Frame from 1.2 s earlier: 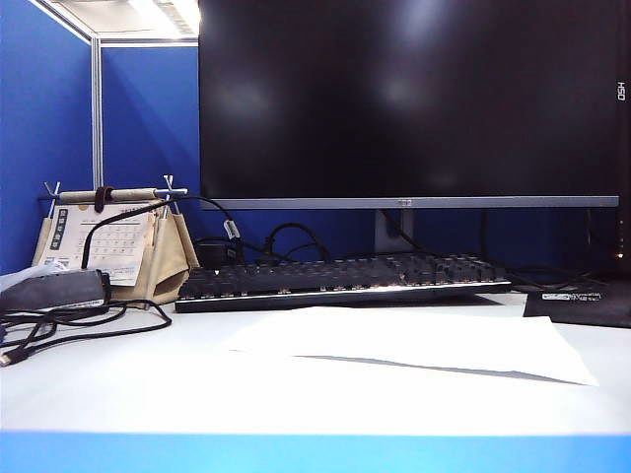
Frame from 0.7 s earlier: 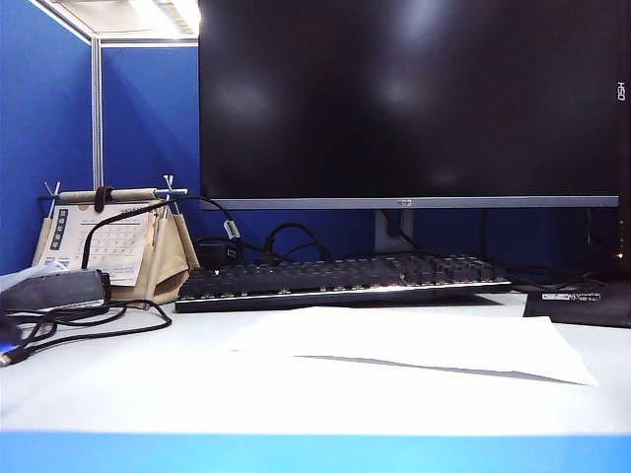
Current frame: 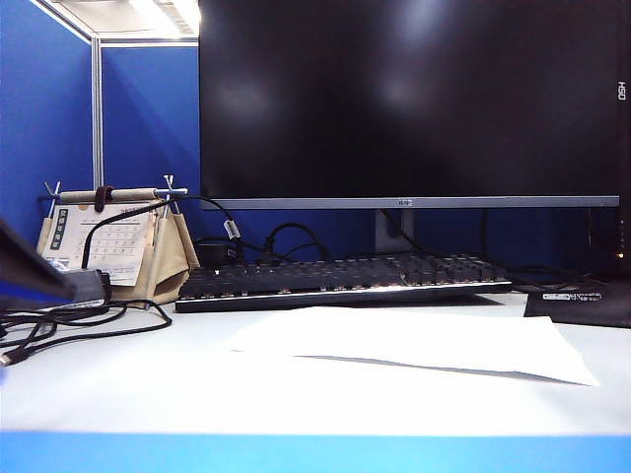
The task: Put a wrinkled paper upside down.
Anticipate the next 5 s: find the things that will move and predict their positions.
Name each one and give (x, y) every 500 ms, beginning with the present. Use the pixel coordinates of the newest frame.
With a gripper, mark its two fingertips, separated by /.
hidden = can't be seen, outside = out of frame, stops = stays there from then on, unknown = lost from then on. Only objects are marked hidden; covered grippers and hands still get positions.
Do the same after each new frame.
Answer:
wrinkled white paper sheet: (414, 340) (414, 340) (414, 340) (414, 340) (414, 340) (414, 340) (413, 340) (394, 340) (379, 329) (442, 270) (505, 211)
left gripper: (73, 293)/(2, 376) (100, 158)/(51, 256) (122, 13)/(90, 115) (121, 5)/(92, 114) (119, 14)/(89, 126) (118, 24)/(86, 134) (118, 26)/(86, 135) (118, 25)/(85, 136) (119, 19)/(88, 132) (122, 11)/(92, 111) (125, 2)/(96, 91)
right gripper: outside outside outside outside (551, 260)/(594, 285) (561, 306)/(606, 322) (530, 303)/(572, 321) (503, 303)/(533, 318) (497, 300)/(508, 301) (536, 192)/(545, 195) (575, 85)/(582, 89)

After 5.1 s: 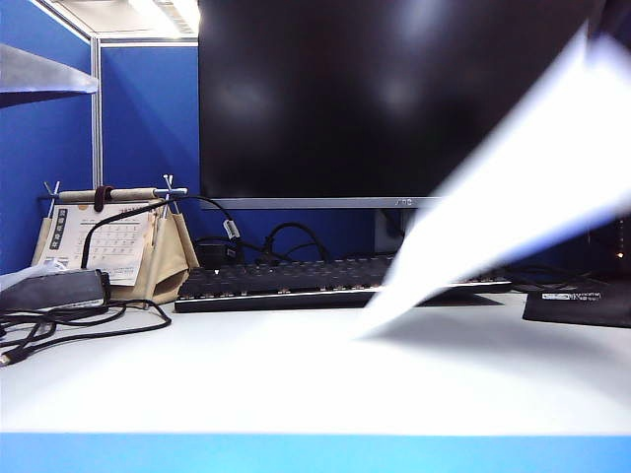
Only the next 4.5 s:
wrinkled white paper sheet: (523, 194) (554, 130) (501, 186) (433, 299) (398, 312) (400, 335) (406, 346) stops
left gripper: (126, 0)/(98, 85) (132, 0)/(104, 69) (137, 0)/(110, 58) (138, 0)/(112, 46) (130, 0)/(105, 25) outside outside outside outside outside
right gripper: (586, 55)/(593, 59) outside outside (346, 197)/(353, 198) (294, 232)/(302, 233) (272, 227)/(303, 235) (338, 125)/(369, 133) outside outside outside

